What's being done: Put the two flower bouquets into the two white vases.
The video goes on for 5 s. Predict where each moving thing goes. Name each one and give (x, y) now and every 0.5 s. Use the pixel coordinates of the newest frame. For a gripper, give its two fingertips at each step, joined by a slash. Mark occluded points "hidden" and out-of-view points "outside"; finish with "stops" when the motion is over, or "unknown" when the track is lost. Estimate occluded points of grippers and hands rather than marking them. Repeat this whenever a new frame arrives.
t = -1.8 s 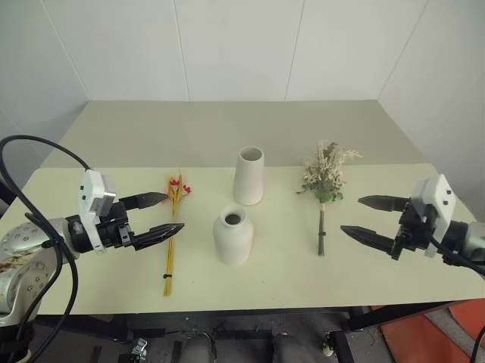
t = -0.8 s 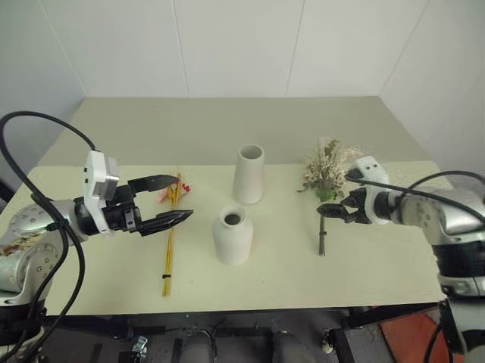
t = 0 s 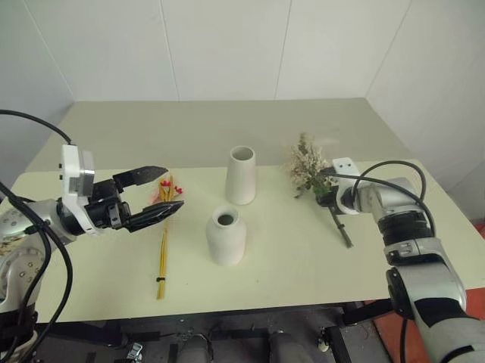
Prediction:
pink rose and white flower bouquet: (316, 180) (350, 61) (294, 46) (256, 45) (256, 63) (257, 75) (244, 82) (231, 88) (211, 108) (216, 106) (220, 105)
left gripper: (168, 170)/(184, 202) (164, 168)/(182, 198) (163, 169)/(181, 199) (163, 171)/(181, 200) (164, 171)/(182, 201) (167, 172)/(184, 202) (168, 173)/(184, 203) (168, 174)/(185, 204) (167, 178)/(184, 207) (157, 197)/(177, 219) (160, 219)/(177, 231)
right gripper: (322, 197)/(317, 200) (341, 107)/(333, 107) (288, 83)/(280, 82) (251, 80)/(243, 78) (251, 106)/(232, 107) (255, 120)/(227, 125) (251, 116)/(228, 119) (248, 113)/(229, 112) (251, 126)/(239, 130) (287, 154)/(277, 174) (309, 167)/(301, 198)

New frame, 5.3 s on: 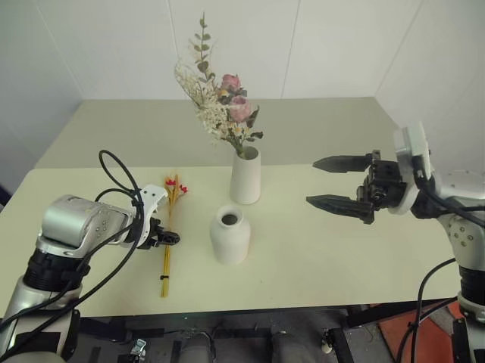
yellow wheat bouquet with red flowers: (169, 227) (154, 194) (158, 120) (212, 82) (247, 93) (256, 125) (275, 180) (283, 220) (282, 220) (281, 221) (305, 211)
left gripper: (171, 234)/(180, 239) (155, 206)/(158, 209) (164, 146)/(167, 148) (219, 117)/(222, 120) (247, 143)/(250, 148) (238, 167)/(247, 180) (229, 172)/(244, 195) (223, 171)/(237, 196) (208, 171)/(212, 209) (202, 186)/(195, 229) (198, 188)/(193, 231)
right gripper: (312, 165)/(305, 198) (316, 170)/(310, 204) (322, 181)/(315, 214) (325, 190)/(317, 225) (327, 190)/(318, 226) (329, 189)/(319, 225) (325, 193)/(314, 227) (311, 207)/(298, 232) (286, 219)/(269, 225) (283, 214)/(273, 218) (303, 202)/(298, 205)

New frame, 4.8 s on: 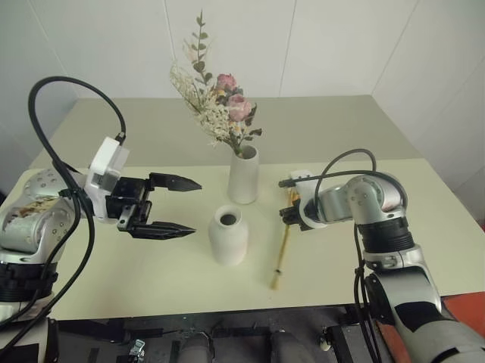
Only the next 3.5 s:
yellow wheat bouquet with red flowers: (289, 221) (330, 195) (315, 82) (263, 84) (238, 105) (239, 137) (237, 152) (236, 154)
left gripper: (202, 188)/(196, 231) (192, 190)/(189, 231) (189, 187)/(187, 226) (186, 187)/(185, 225) (186, 186)/(184, 225) (186, 184)/(184, 223) (186, 186)/(185, 223) (177, 195)/(178, 233)
right gripper: (285, 212)/(280, 214) (330, 188)/(326, 191) (310, 92)/(305, 93) (258, 97)/(252, 98) (234, 130)/(229, 132) (237, 167)/(228, 173) (285, 181)/(273, 204) (341, 188)/(330, 217)

